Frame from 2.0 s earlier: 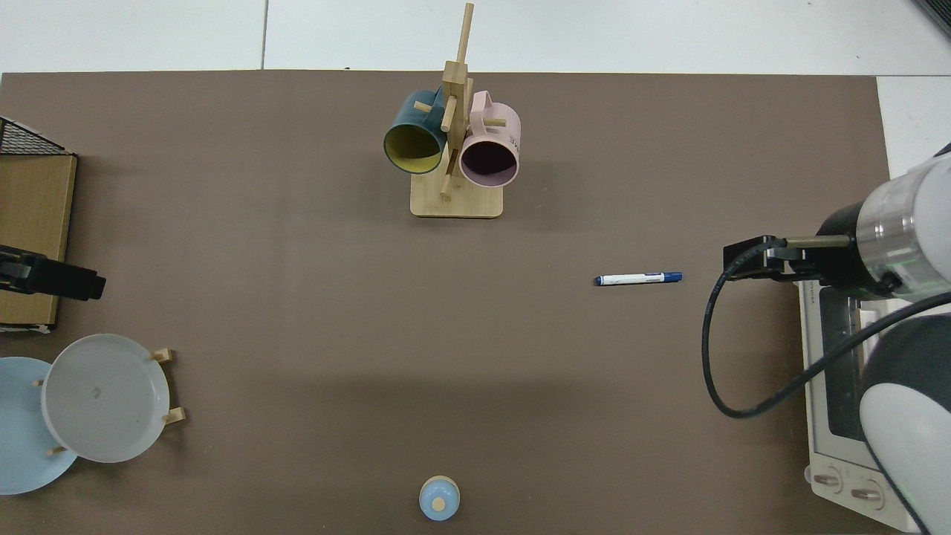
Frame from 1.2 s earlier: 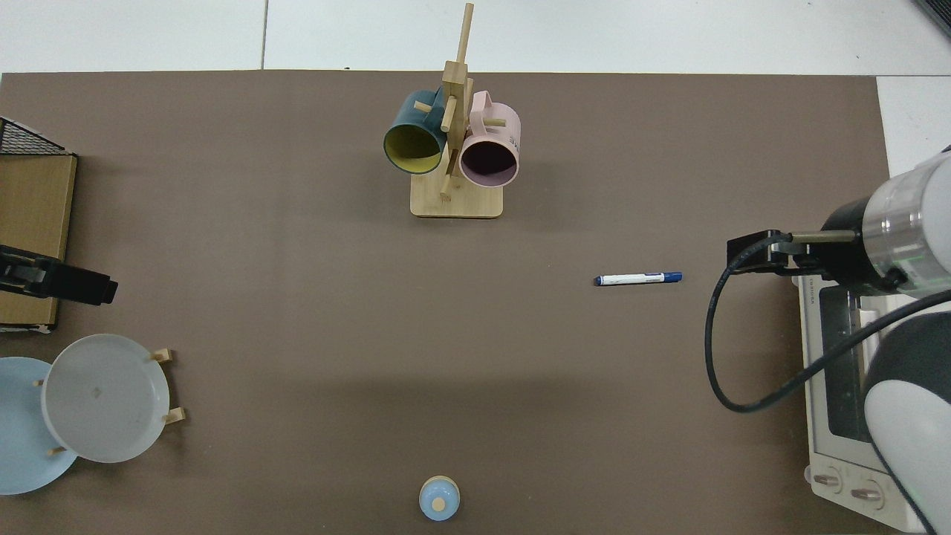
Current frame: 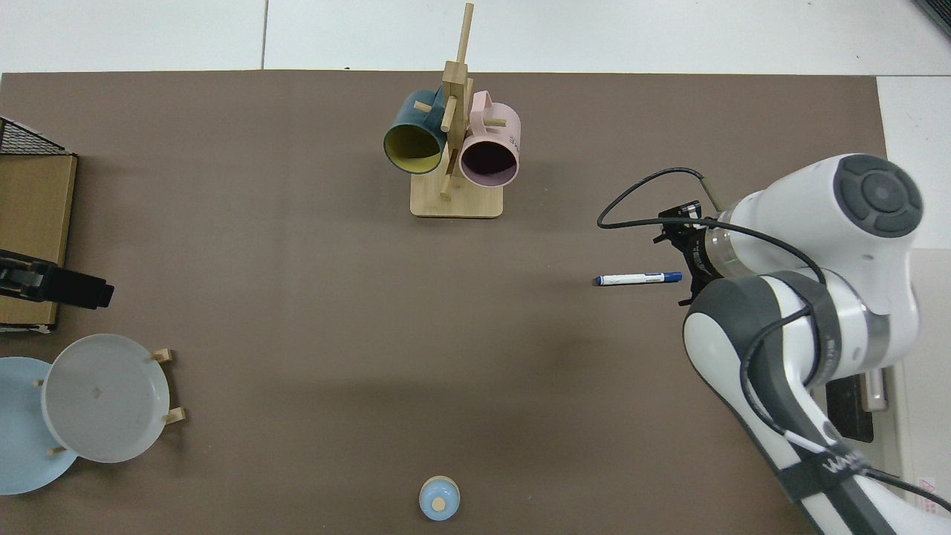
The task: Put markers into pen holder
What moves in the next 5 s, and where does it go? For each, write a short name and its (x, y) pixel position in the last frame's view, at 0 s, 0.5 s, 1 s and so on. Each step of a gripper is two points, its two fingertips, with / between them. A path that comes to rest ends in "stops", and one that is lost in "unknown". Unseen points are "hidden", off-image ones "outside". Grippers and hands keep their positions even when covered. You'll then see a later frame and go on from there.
white marker with blue cap: (637, 278) (637, 278) (637, 278) (637, 278) (642, 278) (648, 291) (636, 316) (491, 391) (462, 380) hidden hidden
left gripper: (113, 288)/(109, 305) (113, 290)/(109, 306) (114, 290)/(110, 306) (114, 293)/(110, 309) (118, 294)/(113, 312) (121, 296)/(115, 312) (128, 296)/(122, 314) (292, 335)/(281, 359) (361, 355)/(366, 396) (406, 357)/(407, 396) (423, 354)/(423, 389)
right gripper: (678, 250)/(684, 300) (663, 260)/(666, 296) (658, 263)/(660, 293) (658, 270)/(660, 284) (663, 267)/(666, 281) (672, 279)/(675, 293) (664, 302)/(669, 316) (522, 376)/(527, 391) (493, 367)/(496, 381) (473, 358)/(476, 373) (469, 353)/(472, 368)

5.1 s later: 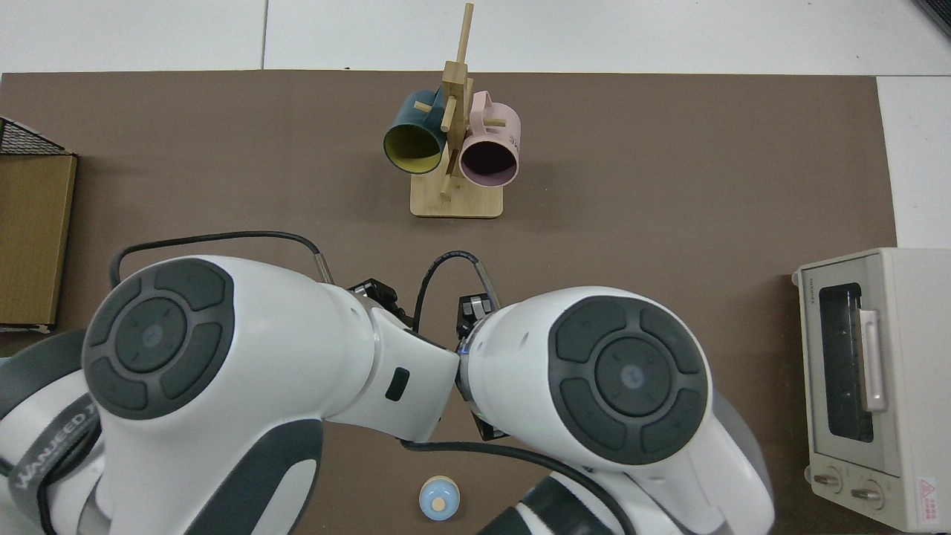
white marker with blue cap: hidden hidden hidden (336, 285) (324, 282) (106, 253) (54, 248) hidden hidden hidden hidden
left gripper: (425, 354)/(425, 386) (428, 359)/(429, 372) (386, 335)/(390, 348) (319, 296)/(326, 310) (300, 287)/(308, 301) (79, 257)/(85, 270) (25, 251)/(31, 265) outside outside outside outside
right gripper: (470, 352)/(473, 367) (473, 342)/(475, 368) (538, 303)/(551, 343) (643, 245)/(674, 297) (658, 238)/(692, 290) (697, 259)/(705, 287) (711, 256)/(714, 282) (725, 245)/(728, 270) stops

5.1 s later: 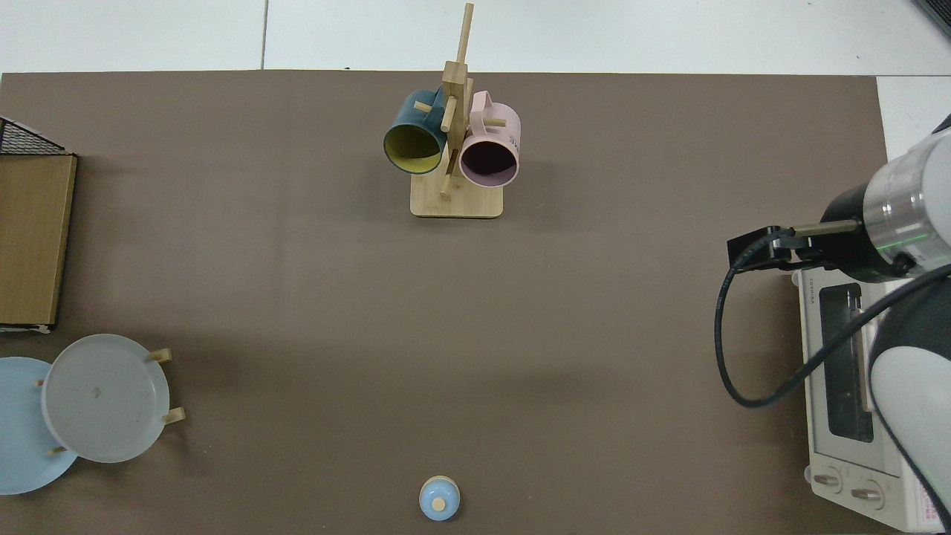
left gripper: outside outside outside outside outside outside outside outside outside (103, 287)/(89, 308) (149, 280)/(137, 300)

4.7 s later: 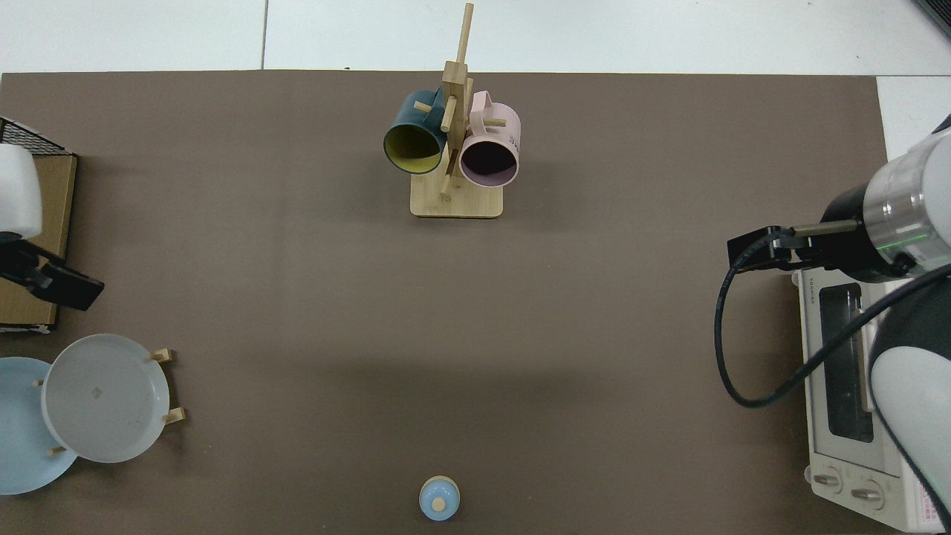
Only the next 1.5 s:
left gripper: (103, 287)/(89, 308) (177, 275)/(167, 296) (147, 272)/(140, 292) (107, 283)/(102, 301)

